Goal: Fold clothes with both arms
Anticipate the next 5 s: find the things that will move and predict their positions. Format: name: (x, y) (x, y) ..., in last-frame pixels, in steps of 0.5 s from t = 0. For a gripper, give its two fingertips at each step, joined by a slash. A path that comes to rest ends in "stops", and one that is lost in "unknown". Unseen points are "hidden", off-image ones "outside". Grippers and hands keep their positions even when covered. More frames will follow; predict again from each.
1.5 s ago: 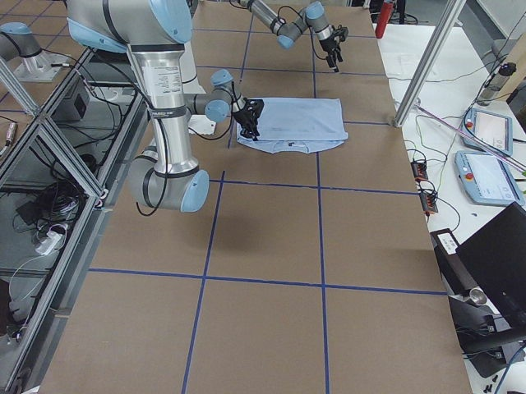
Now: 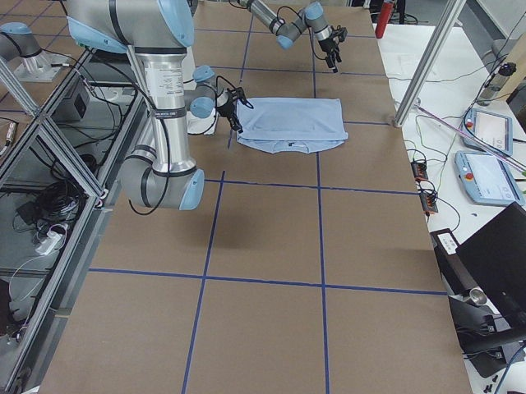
robot's right gripper: (241, 129)/(242, 132) (242, 128)/(242, 128) (244, 128)/(244, 128) (243, 124)/(244, 127) (245, 124)/(247, 127) (245, 126)/(247, 130) (243, 128)/(245, 131) (245, 129)/(245, 129) (249, 129)/(249, 129) (241, 140)/(241, 140) (231, 139)/(231, 139)

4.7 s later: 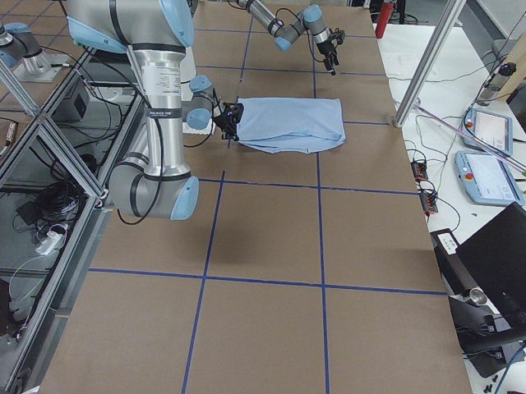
robot's left gripper: (337, 67)/(334, 76) (337, 67)/(334, 76) (332, 68)/(330, 75) (298, 72)/(296, 76) (259, 82)/(259, 86) (238, 95)/(240, 99) (237, 98)/(238, 101) (240, 97)/(242, 101) stops
robot's right gripper: (236, 140)/(236, 140) (232, 138)/(231, 139) (241, 123)/(238, 136) (250, 121)/(245, 140) (260, 125)/(253, 144) (265, 127)/(257, 144) stops

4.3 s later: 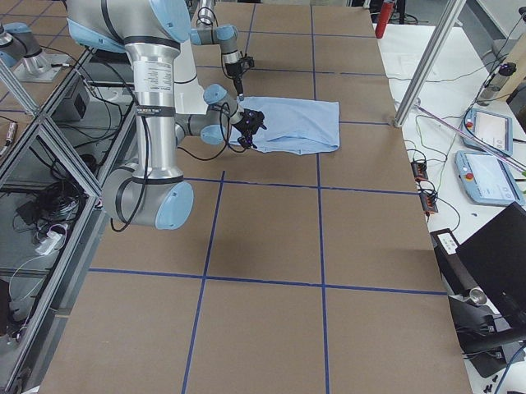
light blue shirt: (287, 125) (287, 125) (287, 125) (287, 125) (287, 125) (287, 125) (287, 125) (288, 125) (283, 121) (278, 116) (273, 112)
robot's left gripper: (241, 98)/(242, 102) (241, 100)/(242, 103) (242, 102)/(242, 102) (242, 102)/(242, 102) (242, 101)/(242, 102) (242, 101)/(242, 101) (242, 101)/(242, 101) (242, 101)/(242, 101) (242, 101)/(242, 101) (241, 89)/(241, 89) (233, 63)/(233, 63)
robot's right gripper: (265, 130)/(257, 147) (265, 130)/(257, 148) (265, 129)/(256, 146) (262, 119)/(251, 134) (251, 124)/(239, 137) (246, 129)/(234, 142) (245, 131)/(233, 144) (247, 132)/(238, 142) (245, 136)/(244, 136) (247, 125)/(246, 126) (237, 102)/(236, 103)

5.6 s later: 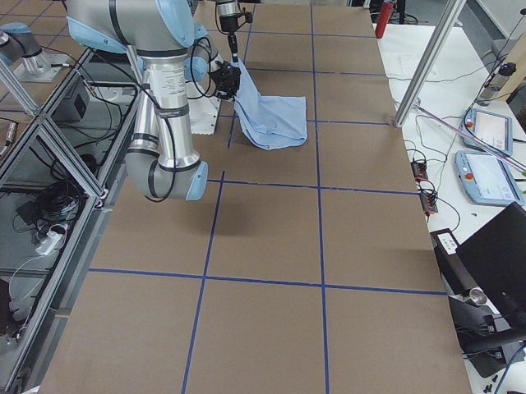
light blue shirt: (267, 114) (275, 118) (279, 121) (282, 122) (285, 124) stops
robot's left gripper: (247, 67)/(247, 67) (268, 74)/(269, 74) (286, 87)/(286, 87) (291, 93)/(291, 93) (292, 93)/(292, 94) (292, 93)/(292, 94) (296, 83)/(296, 89) (297, 79)/(297, 87) stops
robot's right gripper: (248, 105)/(248, 106) (272, 113)/(271, 113) (288, 122)/(288, 123) (295, 126)/(294, 127) (299, 129)/(299, 129) (302, 129)/(300, 131) (301, 117)/(293, 128) (283, 115)/(280, 127) (281, 118)/(281, 129) (286, 123)/(286, 134) (301, 126)/(301, 137)

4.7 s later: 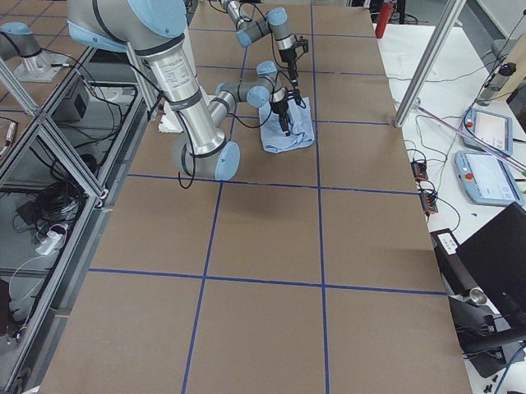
robot's left gripper: (297, 79)/(296, 87) (297, 79)/(297, 86) (296, 81)/(296, 89) (284, 92)/(284, 101) (283, 95)/(282, 104) (288, 94)/(288, 104) (308, 91)/(309, 101) (326, 81)/(326, 92) stops
robot's right gripper: (289, 125)/(290, 136) (312, 126)/(312, 137) (340, 120)/(340, 132) (343, 115)/(343, 128) (343, 117)/(343, 130) (342, 117)/(342, 131) (342, 117)/(342, 130) (337, 111)/(337, 124) (310, 106)/(311, 120) (291, 111)/(294, 122) (287, 117)/(290, 128)

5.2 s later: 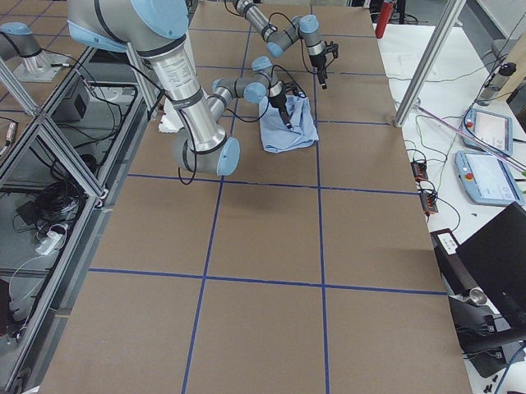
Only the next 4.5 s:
robot's left gripper: (326, 80)/(325, 89) (326, 80)/(325, 89) (326, 80)/(325, 89) (320, 80)/(319, 89) (298, 88)/(295, 96) (292, 93)/(289, 102) (303, 90)/(302, 100) (318, 85)/(318, 96) (319, 73)/(317, 82) (317, 34)/(312, 44)
robot's right gripper: (287, 118)/(290, 128) (298, 122)/(301, 132) (327, 127)/(329, 137) (345, 123)/(346, 136) (346, 122)/(347, 134) (346, 121)/(347, 134) (345, 122)/(347, 134) (345, 122)/(346, 135) (342, 125)/(343, 140) (341, 155)/(348, 173)

